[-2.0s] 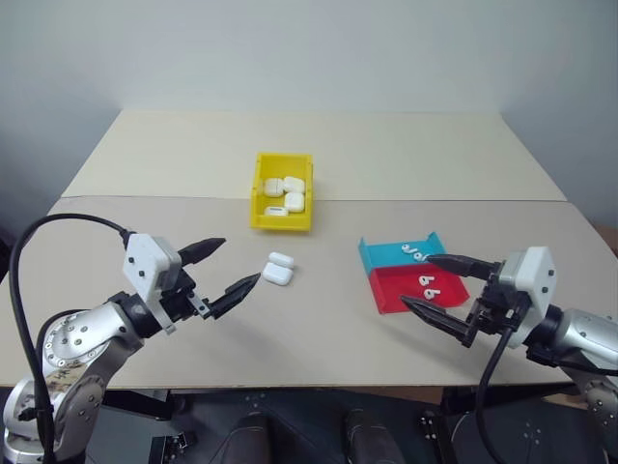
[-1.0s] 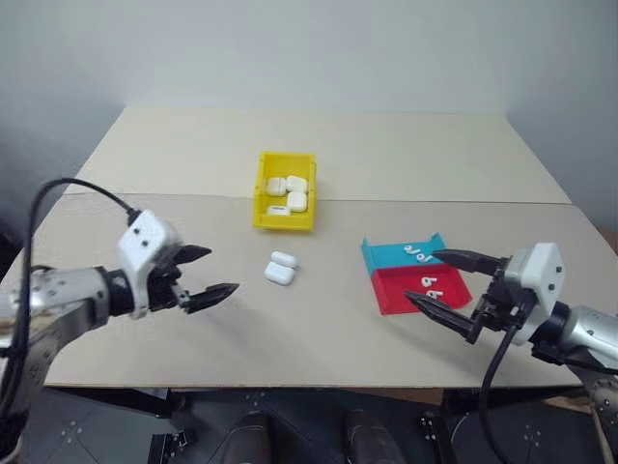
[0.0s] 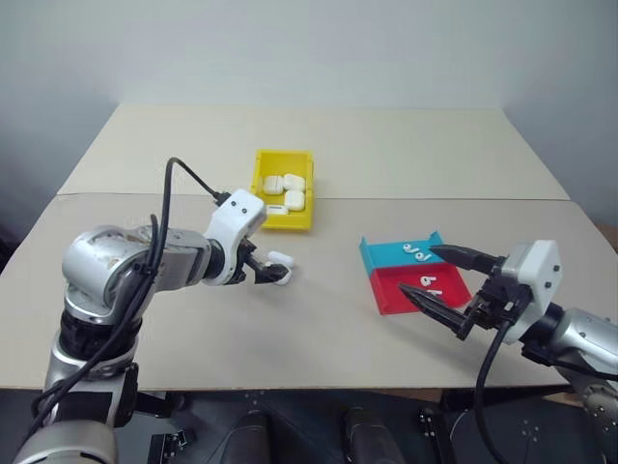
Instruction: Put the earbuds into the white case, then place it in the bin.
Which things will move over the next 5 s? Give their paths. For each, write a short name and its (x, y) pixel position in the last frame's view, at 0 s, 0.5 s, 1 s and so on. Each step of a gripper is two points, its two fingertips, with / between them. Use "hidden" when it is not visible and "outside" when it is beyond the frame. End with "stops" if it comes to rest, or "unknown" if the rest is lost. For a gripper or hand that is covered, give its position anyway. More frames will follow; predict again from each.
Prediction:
white earbud case: (280, 269) hidden hidden hidden (271, 259) (272, 259) (275, 258) (276, 258) (276, 258) (274, 244) (267, 208)
left gripper: (257, 247)/(289, 271) (267, 252)/(299, 276) (272, 258)/(302, 286) (272, 259)/(296, 285) (242, 254)/(266, 278) (220, 252)/(242, 280) (252, 239)/(257, 275) (263, 239)/(264, 274) (268, 241)/(270, 276) (268, 232)/(275, 262) (261, 200)/(279, 229)
right gripper: (428, 248)/(398, 284) (423, 250)/(393, 286) (419, 252)/(390, 288) (415, 252)/(386, 288) (415, 254)/(386, 290) (415, 257)/(385, 293) (408, 252)/(379, 290) (407, 254)/(378, 292) (408, 258)/(378, 295) (410, 258)/(379, 295) (412, 253)/(382, 294)

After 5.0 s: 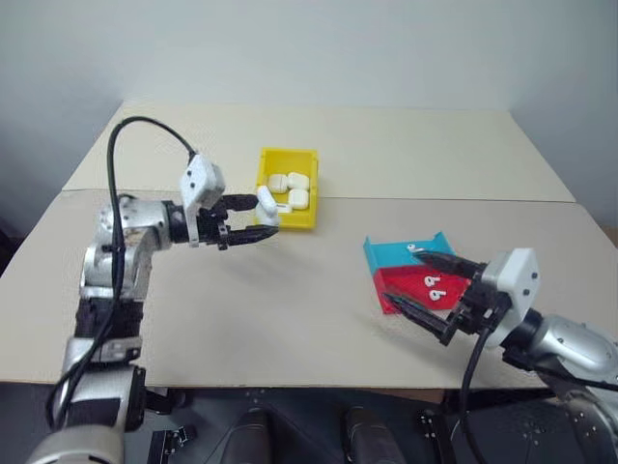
white earbud case: (267, 208) (353, 226) (382, 217) (380, 218) (378, 228) (376, 227) (373, 226) (367, 222) (367, 216) stops
white earbud: (435, 293) (435, 293) (435, 293) (435, 293) (435, 293) (434, 289) (431, 289) (435, 183) (390, 179) (376, 199) (372, 203)
left gripper: (261, 200)/(279, 229) (349, 219)/(371, 254) (376, 206)/(401, 249) (372, 208)/(398, 251) (369, 218)/(396, 263) (367, 217)/(394, 262) (365, 217)/(392, 261) (359, 211)/(384, 256) (359, 206)/(383, 251) stops
right gripper: (412, 253)/(382, 294) (444, 232)/(423, 276) (436, 257)/(436, 294) (434, 271)/(435, 298) (433, 281)/(434, 308) (432, 279)/(434, 305) (428, 280)/(430, 297) (431, 179)/(426, 191) (388, 175)/(379, 186) (373, 188)/(366, 203) (384, 197)/(376, 222)

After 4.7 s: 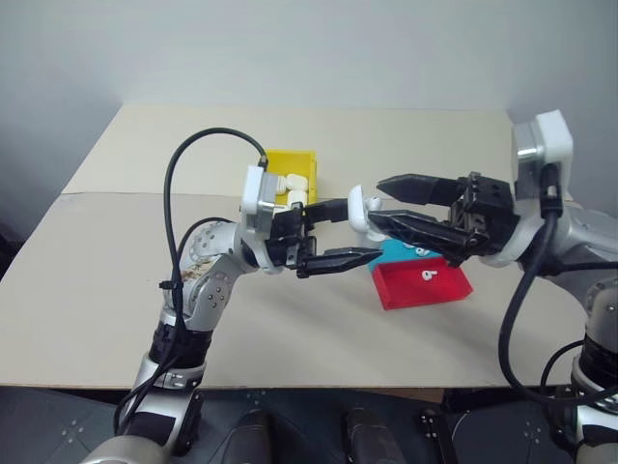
white earbud case: (367, 217) (365, 214) (363, 212) (361, 211) (358, 212) (355, 213) (356, 211) (359, 207) (366, 208) stops
white earbud: (374, 204) (370, 202) (367, 200) (364, 199) (361, 200) (358, 201) (359, 198) (363, 194) (368, 195) stops
white earbud: (411, 245) (410, 244) (409, 243) (408, 243) (407, 242) (407, 242) (417, 209) (421, 171) (373, 191) (375, 202) (374, 213)
left gripper: (359, 207)/(383, 252) (356, 205)/(383, 249) (353, 203)/(382, 246) (351, 202)/(381, 245) (348, 203)/(378, 246) (345, 204)/(375, 247) (346, 201)/(376, 244) (351, 197)/(379, 240) (357, 198)/(385, 242) stops
right gripper: (377, 185)/(367, 215) (388, 206)/(383, 228) (400, 227)/(398, 241) (406, 240)/(407, 250) (406, 239)/(407, 249) (406, 238)/(407, 249) (418, 202)/(417, 213) (424, 160)/(417, 174) (377, 182)/(368, 194) (378, 192)/(370, 205) (376, 199)/(370, 219)

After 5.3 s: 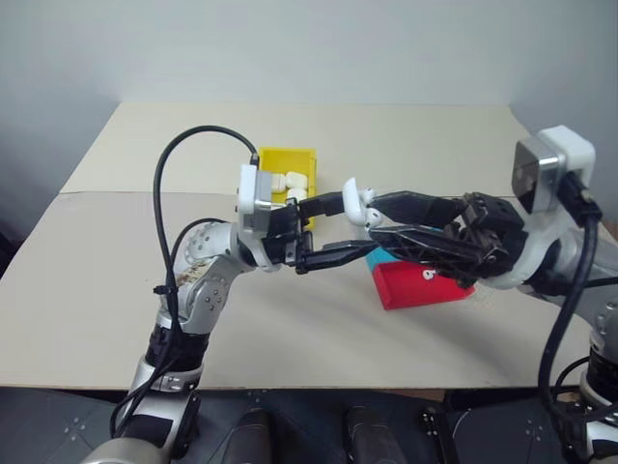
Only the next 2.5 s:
white earbud case: (363, 210) (369, 215) (373, 219) (363, 215) (280, 122) (301, 185)
white earbud: (367, 197) (373, 203) (382, 211) hidden hidden hidden
white earbud: (373, 218) (379, 221) (387, 228) hidden hidden hidden
left gripper: (354, 200)/(381, 243) (361, 205)/(385, 245) (366, 208)/(388, 246) (355, 200)/(377, 237) (269, 122)/(301, 128) (287, 175)/(313, 179)
right gripper: (370, 201)/(368, 232) (393, 188)/(390, 193) (353, 172)/(352, 176) (371, 197)/(371, 202) (392, 205)/(392, 209) (375, 211)/(374, 215)

